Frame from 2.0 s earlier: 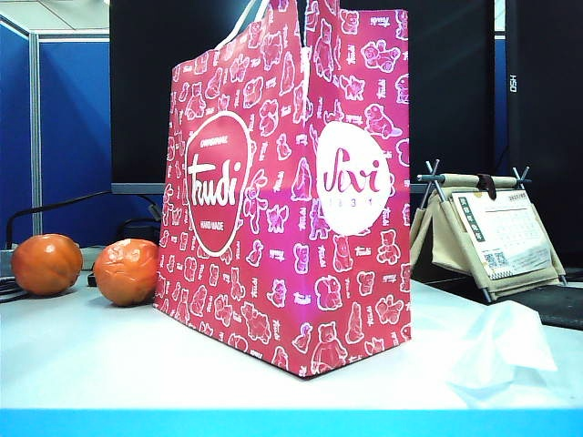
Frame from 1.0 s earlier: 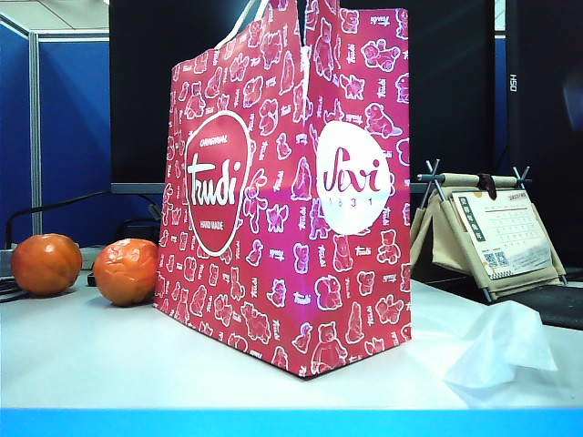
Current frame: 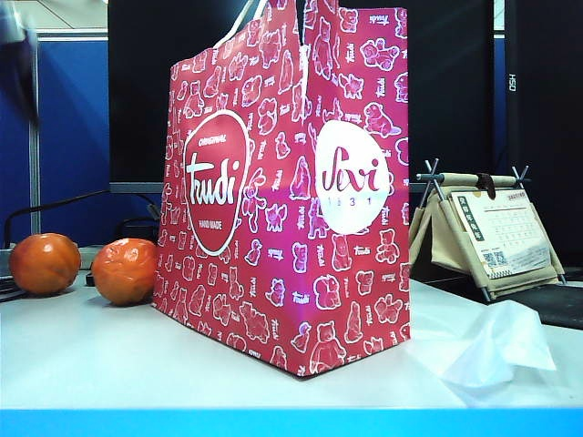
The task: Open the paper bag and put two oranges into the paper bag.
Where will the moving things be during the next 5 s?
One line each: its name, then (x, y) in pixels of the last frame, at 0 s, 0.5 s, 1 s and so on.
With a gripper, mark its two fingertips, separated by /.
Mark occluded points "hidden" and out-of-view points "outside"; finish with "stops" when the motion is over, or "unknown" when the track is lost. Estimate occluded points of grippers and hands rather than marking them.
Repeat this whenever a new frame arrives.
smooth orange: (46, 264) (47, 264) (59, 262) (57, 262) (46, 265) (22, 271) (27, 260) (53, 206) (63, 41) hidden hidden
black robot gripper: (0, 141)/(37, 127) (3, 200)/(69, 189) (20, 252)/(79, 242) (25, 269)/(83, 259) (22, 276)/(83, 271) (0, 296)/(51, 305) (4, 282)/(46, 296) (24, 227)/(81, 236) (31, 56)/(100, 58) outside outside

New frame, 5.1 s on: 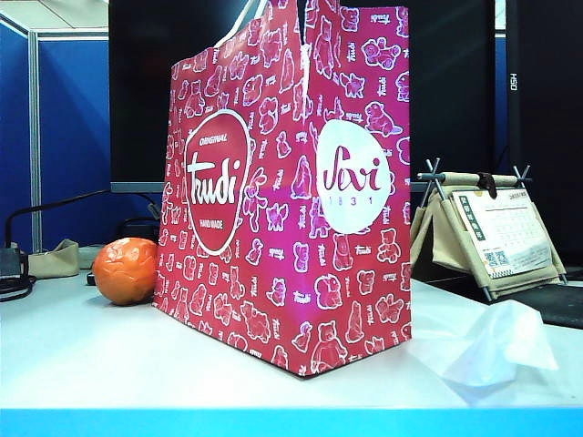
pink patterned paper bag: (288, 187) (288, 187) (289, 186) (259, 164) (256, 112) (259, 101) (248, 70) (229, 33) (248, 63) (288, 165) (290, 182)

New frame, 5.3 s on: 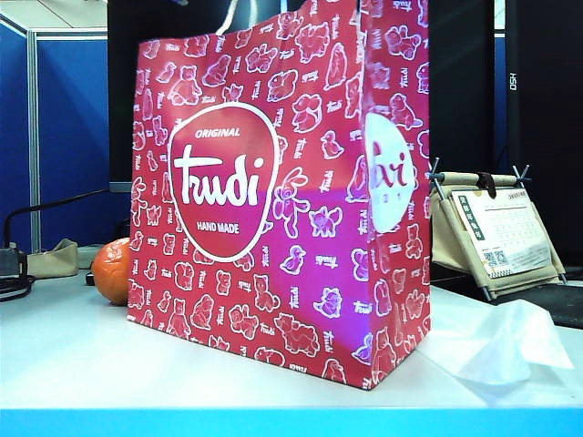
pink patterned paper bag: (286, 182) (286, 182) (288, 182) (288, 182) (292, 182) (313, 168) (359, 149) (381, 132) (417, 84) (442, 62) (356, 109)
black robot gripper: (187, 4)/(251, 0) (181, 11)/(247, 0) (180, 15)/(246, 0) outside outside outside outside outside outside outside outside

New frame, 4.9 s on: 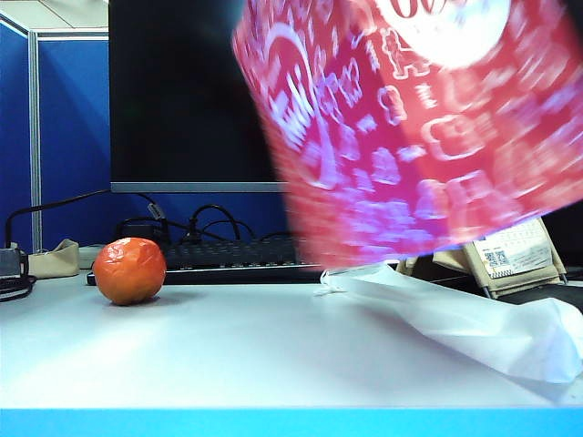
pink patterned paper bag: (410, 91) (366, 113) (381, 116) (397, 117) (416, 99) (433, 77) (423, 67) (390, 95) (351, 147) (311, 133) (349, 159)

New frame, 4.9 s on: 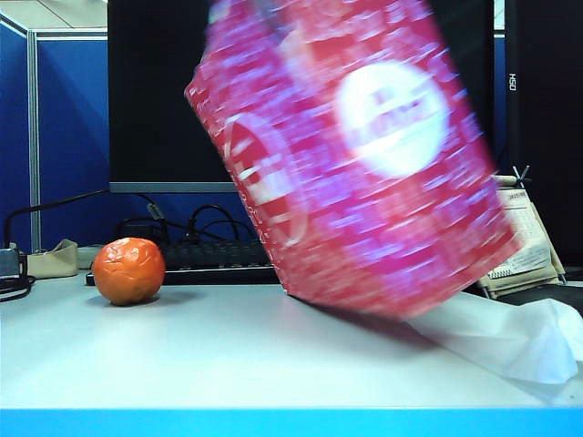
wrinkled orange: (128, 271) (128, 271) (128, 271) (128, 271) (128, 271) (128, 271) (128, 271) (128, 271) (128, 271) (134, 270) (148, 270)
pink patterned paper bag: (351, 155) (343, 170) (353, 178) (353, 179) (353, 178) (358, 175) stops
black robot gripper: (287, 46)/(355, 9) (270, 64)/(344, 28) (321, 53)/(391, 32) (326, 51)/(396, 35) (325, 34)/(394, 16) (332, 23)/(396, 0) outside (82, 188)/(139, 170) (93, 221)/(151, 204) (107, 256)/(164, 240) (119, 272)/(174, 255)

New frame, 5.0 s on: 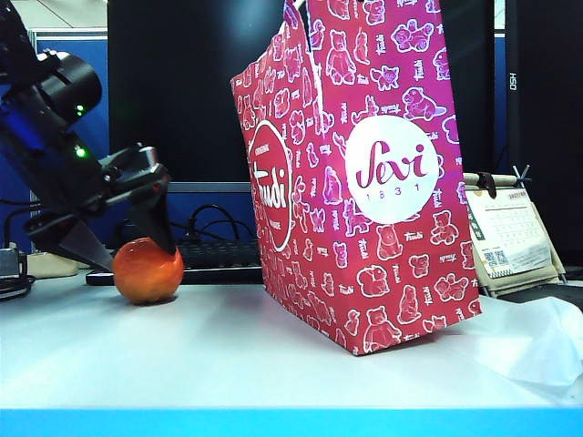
wrinkled orange: (148, 270) (162, 259) (172, 189) (179, 32) hidden hidden hidden hidden hidden hidden hidden
pink patterned paper bag: (355, 173) (355, 173) (355, 173) (355, 173) (355, 173) (355, 173) (351, 173) (328, 169) (340, 154) (341, 150) (344, 141)
white drawstring pouch: (465, 320) (465, 320) (465, 320) (465, 320) (465, 320) (465, 320) (467, 320) (471, 320) (500, 323) (526, 325) (539, 325)
black robot gripper: (118, 272)/(174, 255) (133, 267)/(189, 253) (142, 202)/(201, 185) (141, 47)/(210, 23) outside outside (296, 43)/(342, 9) (278, 72)/(328, 36) (269, 78)/(325, 40) (258, 81)/(317, 41) (255, 68)/(314, 27)

